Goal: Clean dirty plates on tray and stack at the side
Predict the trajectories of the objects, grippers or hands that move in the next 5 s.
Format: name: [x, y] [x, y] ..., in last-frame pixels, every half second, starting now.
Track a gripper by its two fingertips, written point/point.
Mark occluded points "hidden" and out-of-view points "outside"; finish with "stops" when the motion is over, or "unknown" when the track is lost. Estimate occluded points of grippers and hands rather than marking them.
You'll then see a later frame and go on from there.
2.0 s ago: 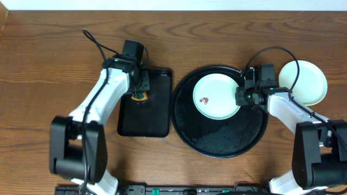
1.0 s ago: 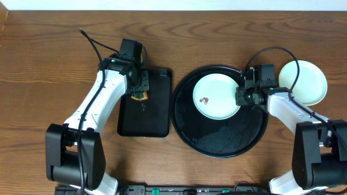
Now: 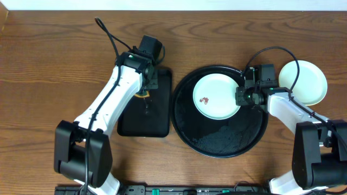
green and yellow sponge: [142, 90] [142, 87] [143, 84] [141, 82] [146, 81] [168, 84] [194, 90] [201, 93] [202, 95] [202, 97] [202, 98]
robot's left gripper: [141, 83]/[142, 83] [141, 77]/[142, 78] [140, 76]/[141, 76] [139, 74]/[140, 74] [145, 74]/[146, 74] [167, 69]/[168, 69] [199, 84]/[200, 84] [204, 87]/[204, 87] [202, 87]/[203, 88] [200, 91]/[201, 91] [200, 91]/[201, 92]

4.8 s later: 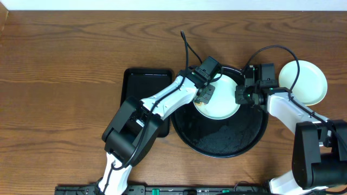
green and yellow sponge: [202, 98] [202, 99] [203, 100] [217, 101] [209, 91] [157, 84] [142, 91] [143, 95] stops
pale green plate: [217, 96] [216, 96] [216, 96] [217, 96] [216, 96] [216, 96] [216, 96] [216, 96] [216, 96] [221, 93] [220, 89]
robot's left gripper: [200, 91]/[201, 92] [200, 92]/[201, 92] [203, 96]/[204, 96] [217, 99]/[218, 99] [211, 79]/[212, 79] [154, 71]/[156, 71] [139, 88]/[140, 88] [141, 93]/[143, 93] [134, 94]/[153, 93] stops
robot's right gripper: [239, 92]/[239, 92] [238, 91]/[238, 91] [238, 91]/[238, 91] [238, 91]/[238, 91] [238, 91]/[238, 91] [238, 91]/[238, 91] [238, 91]/[238, 91] [238, 91]/[238, 91] [237, 92]/[238, 92] [242, 89]/[242, 89] [245, 80]/[245, 80]

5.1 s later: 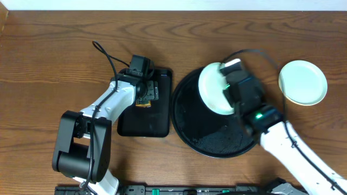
pale green plate: [220, 88] [214, 74] [220, 77] [227, 76] [279, 68] [307, 65] [300, 69] [293, 74] stops
stack of pale plates: [303, 83] [303, 83] [303, 83] [303, 83] [303, 83] [301, 81] [296, 79] [292, 76] stops
robot's left gripper: [134, 94]/[153, 93] [134, 94]/[153, 93] [134, 94]/[153, 93] [134, 94]/[153, 93] [134, 94]/[153, 93] [134, 94]/[153, 93] [134, 94]/[153, 93] [134, 94]/[153, 93] [133, 94]/[153, 93] [131, 81]/[152, 79] [119, 62]/[144, 60]
robot's right gripper: [241, 78]/[241, 78] [227, 71]/[227, 71] [231, 73]/[231, 73] [248, 74]/[248, 74] [307, 72]/[307, 72] [337, 87]/[337, 87] [309, 79]/[328, 93] [307, 73]/[333, 84] [280, 78]/[306, 85] [269, 73]/[295, 77] [269, 73]/[295, 77]

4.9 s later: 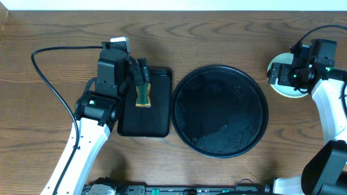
robot's left gripper: [119, 62]/[144, 60] [119, 62]/[143, 60] [119, 62]/[143, 60] [119, 62]/[143, 60] [119, 62]/[143, 60] [119, 62]/[143, 60] [119, 62]/[143, 60] [119, 62]/[143, 60] [119, 62]/[143, 60] [118, 76]/[142, 74] [82, 98]/[108, 90]
robot's right gripper: [269, 73]/[295, 77] [269, 73]/[295, 77] [273, 62]/[306, 62] [305, 70]/outside [280, 101]/[321, 103] [260, 110]/[291, 111] stops

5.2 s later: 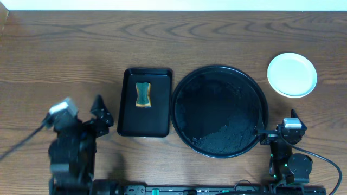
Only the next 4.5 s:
robot's left gripper: [72, 106]/[97, 96] [57, 108]/[79, 103] [78, 107]/[97, 101] [91, 115]/[111, 108] [93, 112]/[118, 110] stops

